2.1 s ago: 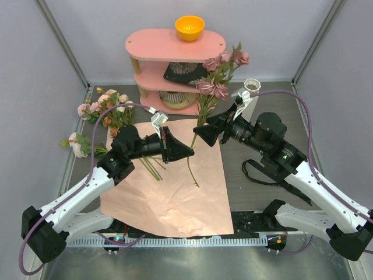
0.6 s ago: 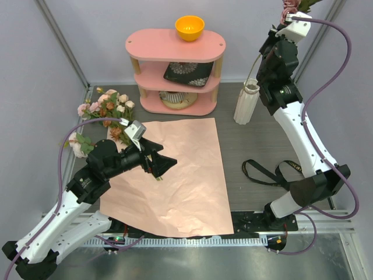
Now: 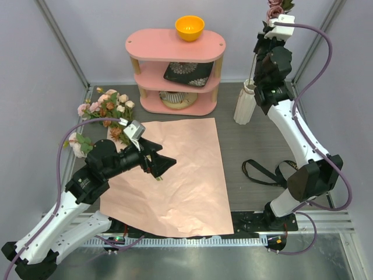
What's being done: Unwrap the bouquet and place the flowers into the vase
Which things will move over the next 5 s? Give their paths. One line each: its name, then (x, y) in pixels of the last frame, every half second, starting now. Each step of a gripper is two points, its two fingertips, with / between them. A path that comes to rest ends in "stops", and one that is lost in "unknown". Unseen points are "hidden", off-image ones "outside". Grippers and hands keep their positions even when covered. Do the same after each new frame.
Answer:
mauve rose stem: (269, 29) (266, 47) (265, 65) stops
pale blush peony stem: (98, 149) (98, 149) (98, 149) (98, 149) (98, 149) (98, 149) (99, 143) (115, 105) (156, 114) (194, 112) (234, 87)
robot's left gripper: (163, 147)/(177, 160) (159, 147)/(174, 158) (150, 143)/(169, 148) (132, 139)/(150, 131) (114, 159)/(120, 141) (118, 157)/(119, 146) (114, 149)/(114, 149) (139, 113)/(139, 112) (178, 147)/(178, 147) (179, 152)/(180, 153) (176, 149)/(181, 155)
robot's right gripper: (270, 27)/(270, 27) (258, 51)/(261, 52) (248, 92)/(265, 98) (197, 170)/(210, 166) (186, 163)/(199, 159) (195, 160)/(209, 154) (198, 160)/(213, 155) (195, 143)/(211, 137) (186, 135)/(198, 130) (175, 137)/(183, 134) (192, 127)/(192, 127)

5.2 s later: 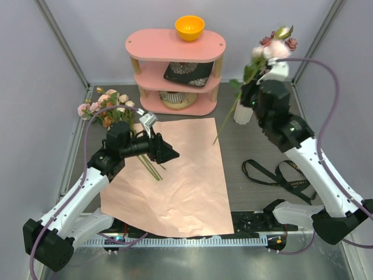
pale blush peony stem: (254, 75) (259, 57) (264, 39) (263, 38) (251, 64) stops
cream rose stem: (129, 121) (129, 121) (129, 121) (129, 121) (129, 121) (129, 121) (129, 121) (129, 121) (130, 121) (130, 121) (125, 107)
robot's left gripper: (173, 148)/(179, 154) (168, 146)/(177, 153) (168, 146)/(177, 153) (166, 144)/(176, 151) (165, 144)/(176, 151) (161, 143)/(174, 148) (129, 143)/(144, 136) (129, 147)/(138, 141) (136, 141)/(143, 137) (138, 143)/(141, 142) (136, 130)/(136, 130)
robot's right gripper: (242, 88)/(243, 88) (291, 31)/(291, 31) (272, 27)/(272, 27) (258, 40)/(259, 40) (240, 60)/(261, 60) (229, 104)/(250, 103) (193, 160)/(209, 156) (192, 156)/(207, 152) (199, 156)/(214, 151) (202, 157)/(218, 151) (203, 155)/(219, 151)

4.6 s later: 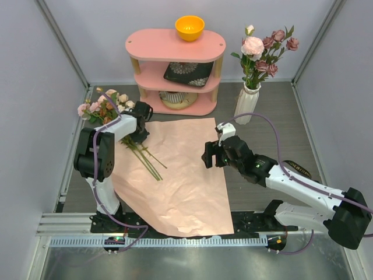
cream rose stem: (130, 121) (124, 102) (145, 108) (162, 110) (173, 105) (251, 57) (273, 37) (263, 38) (257, 49) (258, 62) (259, 68)
robot's left gripper: (140, 142)/(140, 142) (136, 124)/(137, 124) (150, 142)/(150, 142) (157, 146)/(158, 146) (151, 144)/(162, 148) (147, 144)/(160, 147) stops
robot's right gripper: (203, 157)/(218, 152) (200, 152)/(216, 149) (166, 144)/(178, 138) (152, 130)/(161, 126) (160, 126)/(160, 126) (242, 70)/(242, 70) (273, 36)/(274, 36) (263, 34)/(263, 34) (255, 58)/(256, 58) (253, 75)/(256, 74) (240, 102)/(260, 104)

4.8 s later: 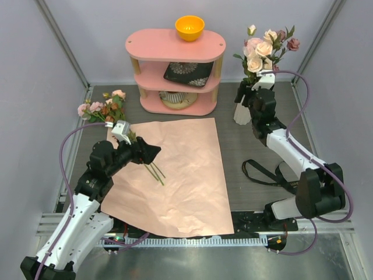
cream rose stem: (258, 65) (261, 72) stops
rust-brown rose stem: (126, 131) (126, 131) (126, 131) (126, 131) (125, 130) (125, 130) (125, 130) (125, 130) (121, 115) (140, 104) (164, 108)
robot's left gripper: (146, 144)/(160, 147) (146, 144)/(160, 146) (132, 146)/(149, 141) (131, 149)/(139, 144) (137, 154)/(142, 150) (135, 150)/(141, 144) (137, 149)/(140, 147) (136, 149)/(140, 146) (137, 139)/(137, 139) (146, 126)/(146, 126) (167, 143)/(167, 144)
robot's right gripper: (240, 89)/(257, 90) (239, 123)/(258, 125) (210, 151)/(228, 151) (195, 159)/(214, 155) (199, 161)/(217, 157) (199, 162)/(217, 157) (199, 162)/(217, 158) (199, 162)/(218, 158) (200, 161)/(218, 158) (194, 149)/(212, 143) (175, 127)/(186, 117)

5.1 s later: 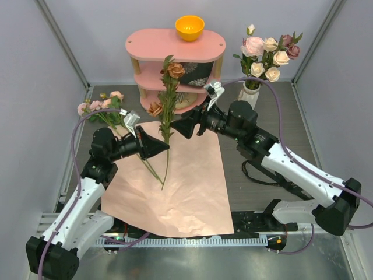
cream rose stem: (263, 72) (263, 72) (263, 72) (263, 72) (263, 72) (263, 72) (253, 70) (250, 69) (249, 69) (244, 69) (247, 70)
rust-brown rose stem: (167, 110) (170, 115) (280, 98) (325, 75) (318, 39) (297, 41) (282, 46) (267, 52) (264, 56) (263, 62) (267, 68)
robot's left gripper: (168, 145)/(169, 145) (172, 149)/(172, 149) (156, 141)/(168, 145) (152, 143)/(165, 146) (151, 143)/(164, 146) (150, 143)/(164, 146) (150, 143)/(164, 146) (147, 141)/(161, 143) (147, 141)/(161, 142) (146, 140)/(160, 141) (134, 141)/(149, 137)
robot's right gripper: (171, 124)/(181, 115) (170, 123)/(170, 122) (265, 104)/(265, 104) (315, 86)/(316, 86) (308, 44)/(309, 44) (293, 43)/(293, 43) (276, 51)/(277, 51) (263, 61)/(263, 61) (260, 65)/(260, 65) (251, 73)/(264, 73) (254, 85)/(271, 91)

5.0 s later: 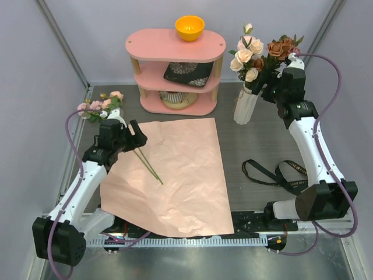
pink peony stem: (109, 128) (109, 128) (109, 128) (109, 128) (103, 110) (110, 91) (136, 92) (162, 93) (191, 89) (223, 75) (284, 50)
robot's left gripper: (131, 142)/(146, 137) (124, 145)/(132, 133) (115, 141)/(121, 130) (116, 136)/(119, 132) (107, 124)/(107, 123) (133, 97)/(133, 96) (176, 108)/(176, 108) (181, 113)/(181, 113) (183, 116)/(183, 116) (182, 113)/(185, 119) (180, 113)/(185, 119)
robot's right gripper: (254, 86)/(271, 92) (243, 87)/(262, 91) (226, 103)/(241, 104) (215, 111)/(230, 111) (206, 123)/(220, 123) (197, 127)/(211, 125) (184, 105)/(192, 103) (177, 100)/(182, 99) (177, 102)/(179, 102) (200, 99)/(200, 99) (300, 61)/(300, 61)

